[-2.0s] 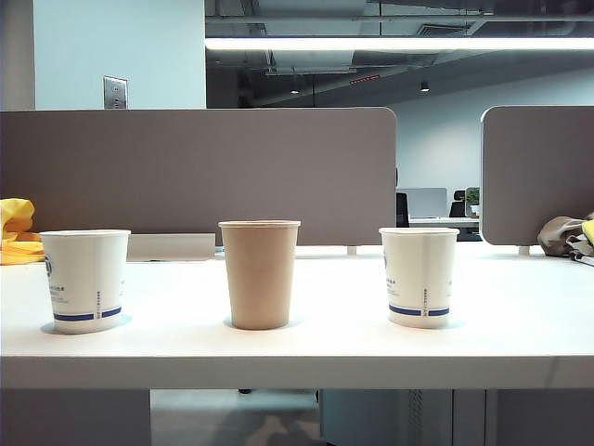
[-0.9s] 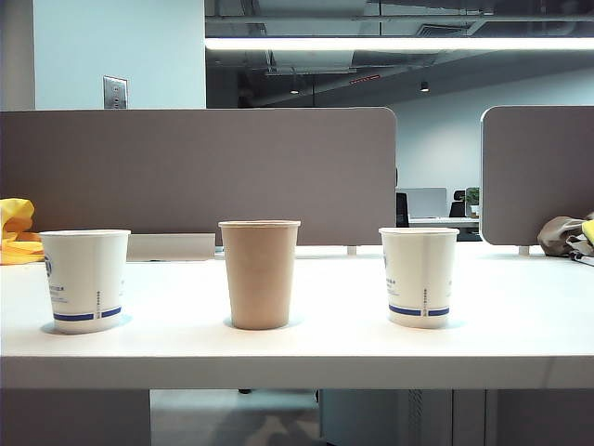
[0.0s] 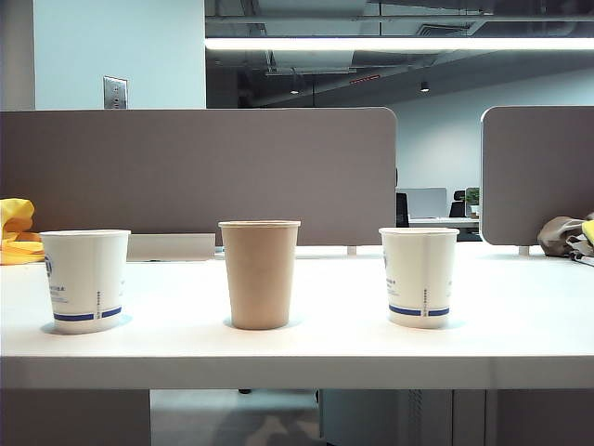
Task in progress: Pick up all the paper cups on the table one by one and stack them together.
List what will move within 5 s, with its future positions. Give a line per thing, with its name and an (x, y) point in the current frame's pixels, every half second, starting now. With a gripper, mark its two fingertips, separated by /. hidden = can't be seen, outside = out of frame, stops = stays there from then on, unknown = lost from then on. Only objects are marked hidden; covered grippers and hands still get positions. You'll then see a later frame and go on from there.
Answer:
white paper cup with blue stripe: (420, 276) (420, 276) (420, 276) (420, 276) (420, 276) (420, 276) (420, 276) (420, 276) (422, 275) (414, 247) (380, 179)
robot's left gripper: outside outside outside (55, 29)/(58, 24) (57, 25)/(60, 21) (24, 180)/(44, 168) (33, 208)/(50, 199) (19, 212)/(38, 205) (19, 212)/(37, 205) (14, 217)/(34, 209) (15, 216)/(35, 208)
robot's right gripper: outside outside outside (480, 62)/(493, 76) (442, 79)/(444, 79) (434, 154)/(436, 154) (434, 160)/(451, 165) (426, 227)/(454, 233) (433, 224)/(462, 231) (442, 249)/(448, 250) (395, 156)/(397, 157)

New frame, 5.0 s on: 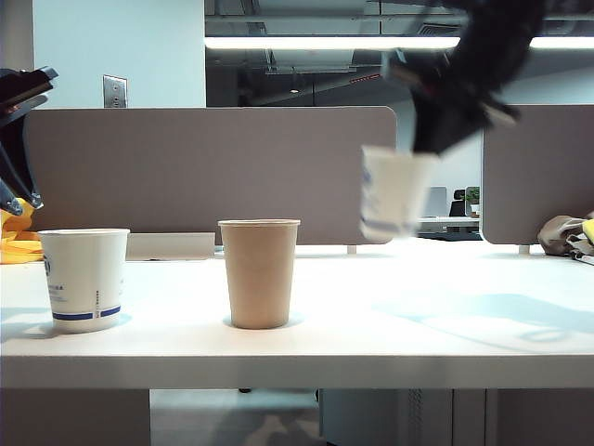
white paper cup with blue stripe: (394, 193) (310, 157) (283, 208) (256, 257) stops
white paper cup with blue stripe: (85, 280) (85, 280) (85, 280) (85, 280) (82, 280) (82, 280) (88, 271) (91, 266) (109, 219) (187, 126) (222, 148)
robot's left gripper: (14, 217)/(34, 209) (17, 216)/(36, 208) (15, 218)/(34, 210) (23, 226)/(43, 217) (27, 244)/(46, 236) (35, 252)/(54, 243) (45, 258)/(57, 251) (49, 260)/(56, 256) (62, 204)/(67, 201) (154, 80)/(158, 77) (189, 142)/(193, 139)
robot's right gripper: (407, 174)/(409, 175) (284, 121)/(286, 122) (272, 168)/(274, 169) (253, 176)/(285, 188) (255, 109)/(286, 125) (265, 57)/(293, 75) (283, 79)/(312, 98) (300, 88)/(302, 89) (303, 90)/(304, 91) (335, 101)/(337, 102) (374, 66)/(376, 67)

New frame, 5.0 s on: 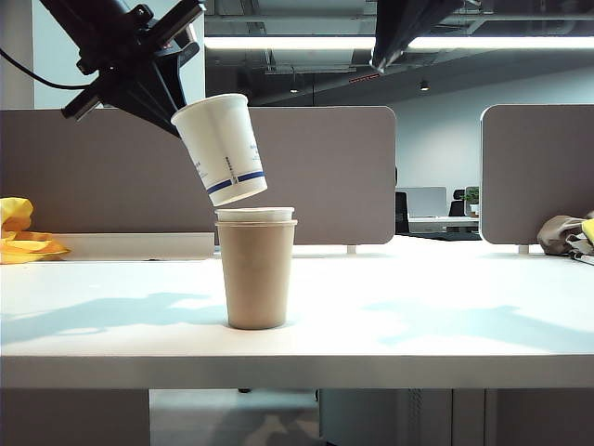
white paper cup with blue stripe: (222, 148) (243, 157) (238, 182) (249, 226) (252, 239) stops
robot's left gripper: (189, 142)/(193, 139) (214, 148)/(218, 146) (203, 174)/(207, 172) (208, 184)/(217, 180) (202, 187)/(221, 179) (215, 85)/(218, 83) outside outside outside outside outside
robot's right gripper: (374, 67)/(376, 67) (384, 59)/(385, 59) (390, 42)/(391, 43) (393, 43)/(395, 44) (395, 44)/(396, 45) (390, 22)/(391, 23) outside outside outside outside outside

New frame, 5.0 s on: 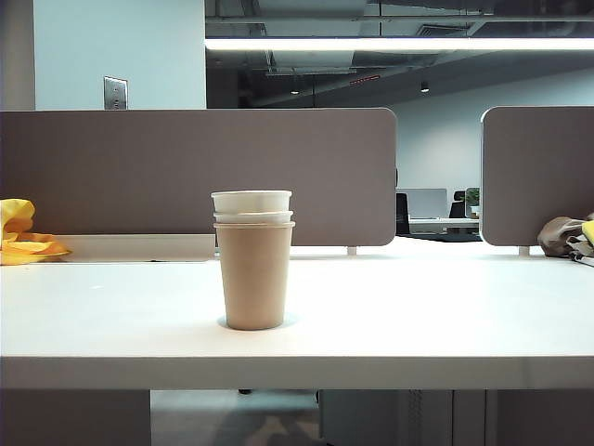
robot's right gripper: outside outside (587, 110)/(589, 111) (582, 124)/(583, 125) (581, 163)/(582, 163) (581, 163)/(582, 163) (583, 163)/(584, 164) outside outside stops

